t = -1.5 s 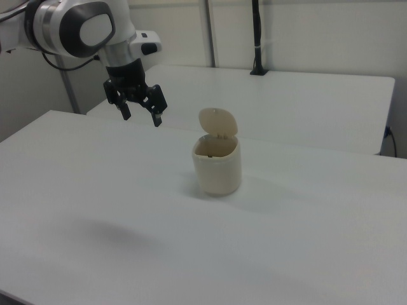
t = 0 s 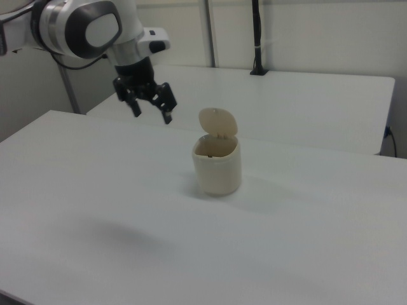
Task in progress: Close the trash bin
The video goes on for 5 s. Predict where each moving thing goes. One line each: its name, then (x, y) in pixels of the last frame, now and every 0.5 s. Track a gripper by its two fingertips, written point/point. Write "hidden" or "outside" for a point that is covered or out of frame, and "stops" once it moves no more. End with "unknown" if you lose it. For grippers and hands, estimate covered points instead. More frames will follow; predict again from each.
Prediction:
cream trash bin lid: (218, 123) (218, 123) (218, 123) (218, 123) (218, 123) (217, 131) (216, 139) (215, 142) (214, 146) stops
gripper: (167, 122)/(139, 116) (201, 99)/(177, 91) (216, 89)/(205, 82) (214, 97)/(214, 96) (217, 105)/(217, 105) (222, 121)/(222, 121) (222, 136)/(221, 136) (219, 145)/(219, 145) (219, 146)/(219, 146) (219, 146)/(219, 146) (211, 131)/(211, 131)

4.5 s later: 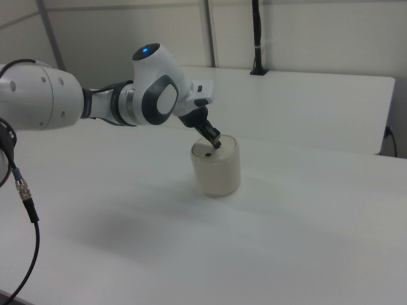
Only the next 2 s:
gripper: (219, 146)/(219, 146) (209, 128)/(209, 128) (171, 116)/(170, 115) (140, 118)/(123, 112) (140, 124)/(112, 120)

